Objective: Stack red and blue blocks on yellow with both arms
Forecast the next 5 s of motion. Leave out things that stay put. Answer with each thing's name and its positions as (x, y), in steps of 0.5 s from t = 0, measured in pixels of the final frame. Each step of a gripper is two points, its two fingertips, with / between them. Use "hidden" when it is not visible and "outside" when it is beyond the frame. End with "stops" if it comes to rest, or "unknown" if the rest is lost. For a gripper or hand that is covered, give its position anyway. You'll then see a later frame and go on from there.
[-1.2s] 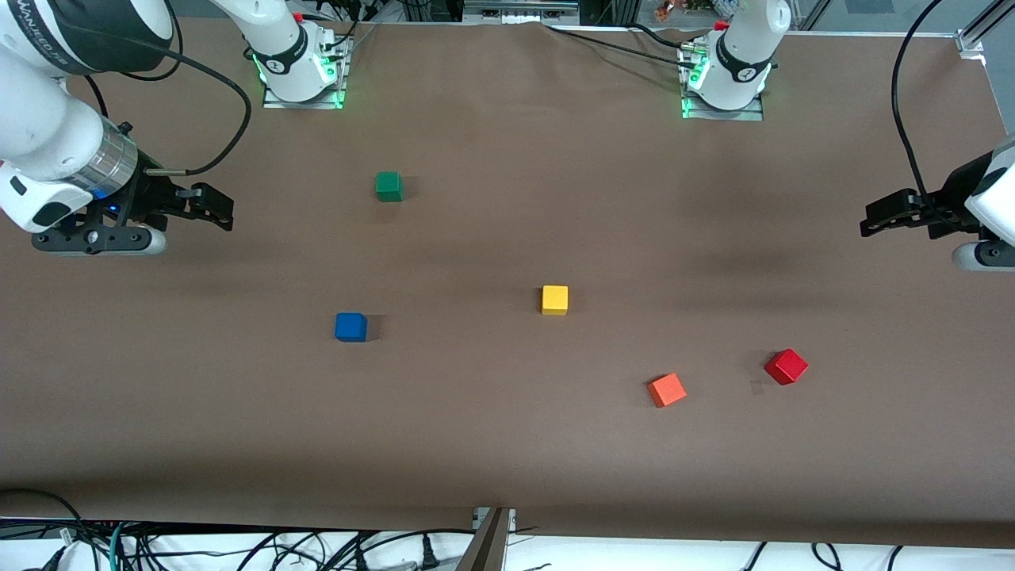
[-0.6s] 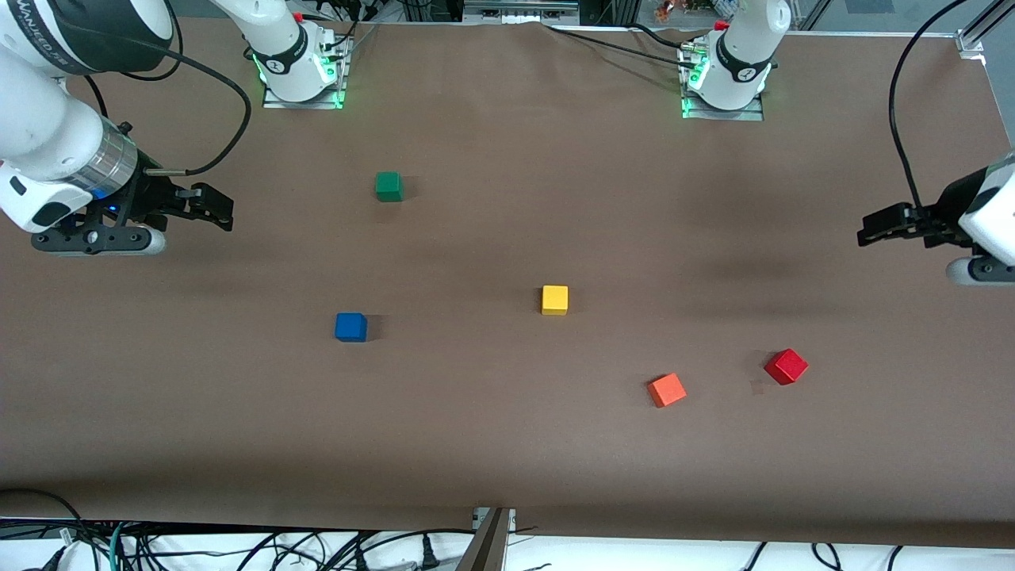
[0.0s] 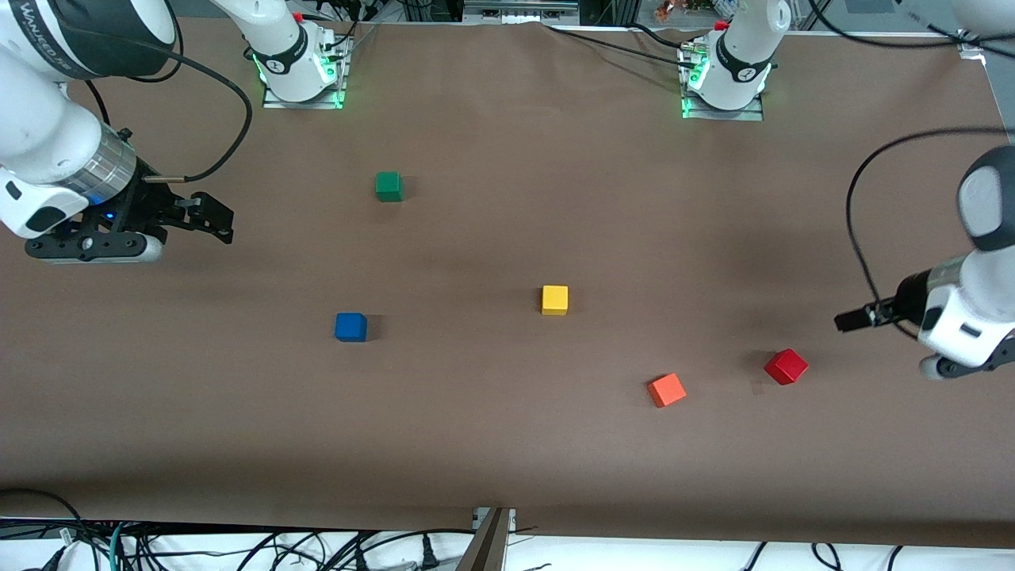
blue block: (350, 327) (350, 327) (350, 327) (350, 327) (346, 331) (343, 334) (327, 324) (309, 311) (304, 289) (316, 285) (317, 285)
red block: (785, 366) (785, 366) (785, 366) (778, 366) (754, 364) (731, 362) hidden hidden (567, 298) (559, 295) (556, 292)
robot's left gripper: (839, 322)/(890, 308) (804, 369)/(842, 348) (777, 380)/(809, 358) (771, 378)/(799, 358) (771, 378)/(789, 366) (724, 368)/(747, 359) (603, 318)/(632, 318) (559, 296)/(586, 300) (542, 296)/(567, 301) (540, 294)/(565, 300) (537, 290)/(562, 295)
robot's right gripper: (168, 240)/(228, 239) (235, 290)/(285, 288) (320, 319)/(364, 316) (336, 318)/(372, 316) (337, 324)/(361, 323) (332, 327)/(357, 326) (322, 324)/(348, 323) (293, 299)/(323, 298) (290, 276)/(321, 274) (301, 273)/(332, 272) (303, 272)/(334, 271)

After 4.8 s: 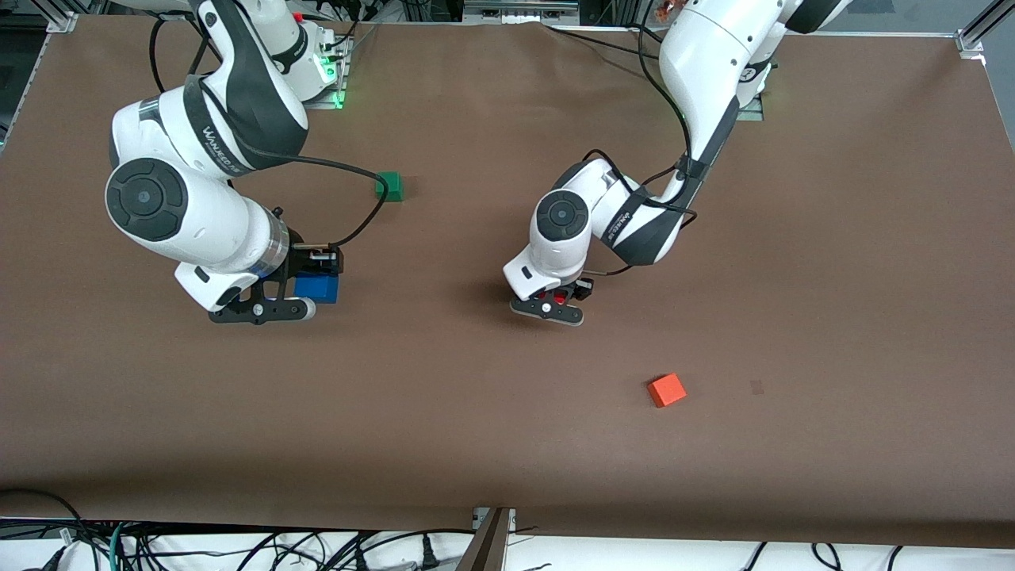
blue block: (316, 285) (320, 284) (325, 283) (354, 282) (424, 281) (494, 281) (542, 277) (554, 281) stops
robot's left gripper: (540, 292)/(564, 297) (538, 288)/(563, 293) (541, 287)/(566, 291) (545, 291)/(591, 297) (672, 312)/(731, 308) (801, 313)/(865, 310) (842, 287)/(903, 285) (879, 259)/(942, 261) (867, 230)/(930, 232) stops
robot's right gripper: (301, 272)/(333, 271) (307, 271)/(339, 270) (311, 270)/(342, 269) (313, 270)/(345, 269) (374, 271)/(404, 274) (481, 267)/(508, 273) (537, 261)/(563, 267) (546, 268)/(572, 274) stops

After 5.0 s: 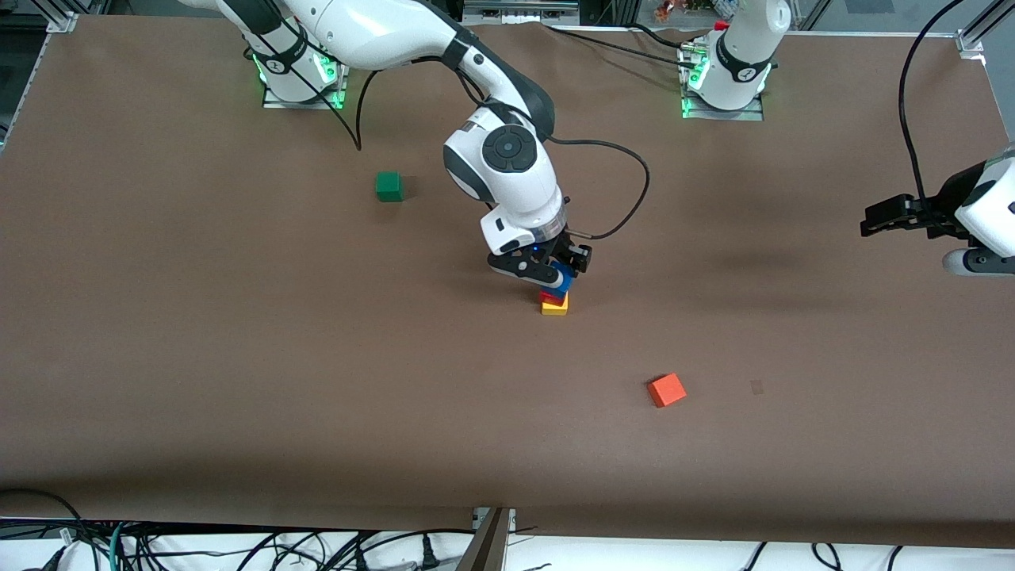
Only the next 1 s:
robot's right gripper: (547, 265)/(575, 273) (511, 264)/(556, 280) (349, 247)/(403, 261)

